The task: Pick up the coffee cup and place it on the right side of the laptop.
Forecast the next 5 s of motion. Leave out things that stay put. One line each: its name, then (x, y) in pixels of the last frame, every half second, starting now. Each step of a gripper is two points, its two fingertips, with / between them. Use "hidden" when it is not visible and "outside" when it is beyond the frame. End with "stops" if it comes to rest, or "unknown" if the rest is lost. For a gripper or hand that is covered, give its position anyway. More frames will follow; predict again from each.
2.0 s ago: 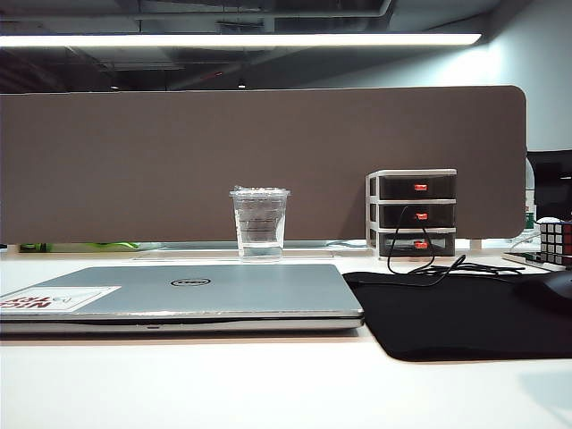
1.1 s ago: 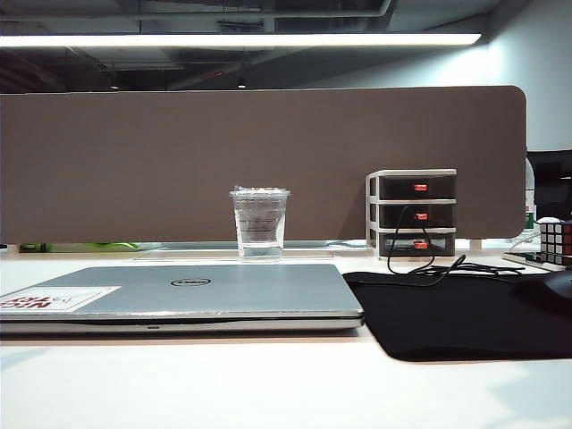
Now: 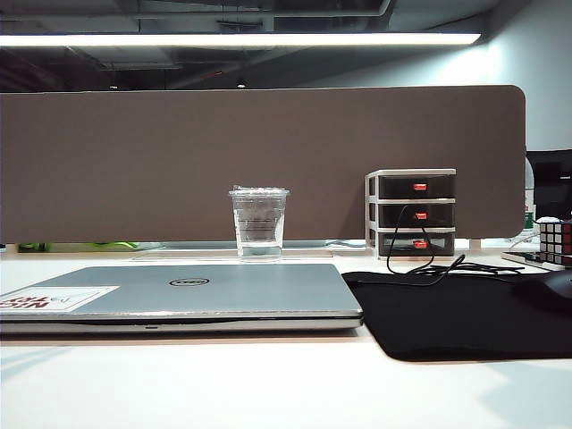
robot's left gripper: outside outside/(7, 62) (68, 149)/(105, 134) (120, 179)/(154, 168) (157, 166)/(190, 173) (196, 196)/(221, 203) (222, 202)/(238, 209) (231, 213)/(244, 217) (237, 223)/(247, 226) (256, 231)/(271, 237) (268, 235)/(285, 241)

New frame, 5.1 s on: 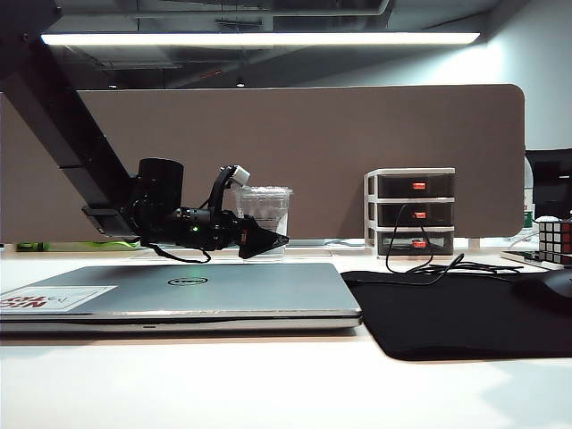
clear plastic lidded cup: (264, 223) (264, 220) (264, 217) (265, 214) (273, 193) (295, 156) (324, 156) (335, 140) (380, 177) (407, 216) (414, 217)
robot's left gripper: (270, 233)/(288, 240) (267, 225)/(287, 233) (268, 224)/(287, 230) (275, 210)/(287, 213) (283, 197)/(290, 196) (314, 152)/(317, 146) (341, 163)/(342, 155) (359, 143)/(369, 138) (423, 152)/(445, 156) (423, 206)/(448, 214) (429, 202)/(454, 208)

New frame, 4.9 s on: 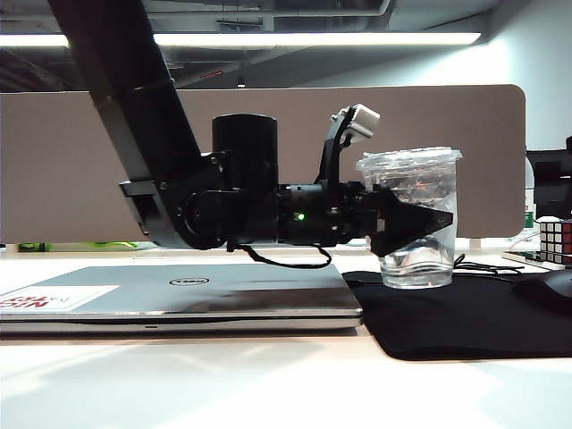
clear plastic lidded cup: (413, 217) (416, 216) (414, 233) (413, 238) (412, 239) stops
robot's left gripper: (428, 208)/(453, 214) (429, 209)/(455, 215) (426, 228)/(455, 237) (429, 225)/(464, 236) (401, 226)/(420, 234) (346, 228)/(349, 228) (275, 184)/(274, 182) (210, 134)/(210, 133) (101, 124)/(102, 123) (72, 124)/(74, 123) (17, 100)/(19, 99)
robot's right gripper: (570, 150)/(570, 150) (570, 150)/(570, 150) (570, 150)/(570, 150) (570, 150)/(570, 150) (570, 150)/(570, 150) (570, 150)/(570, 150) (570, 150)/(570, 150) (570, 150)/(570, 150) outside outside outside

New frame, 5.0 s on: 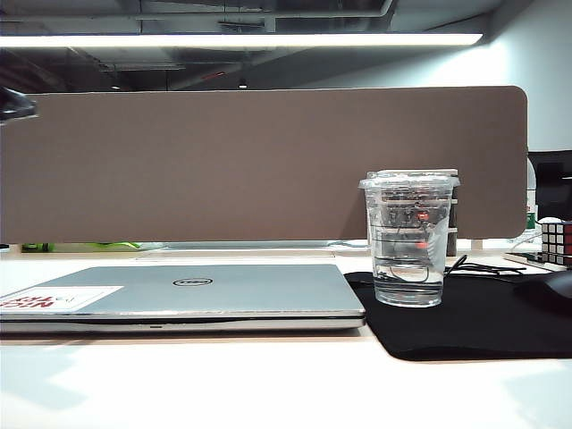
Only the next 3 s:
robot's left gripper: (26, 100)/(28, 99) outside outside outside outside outside outside

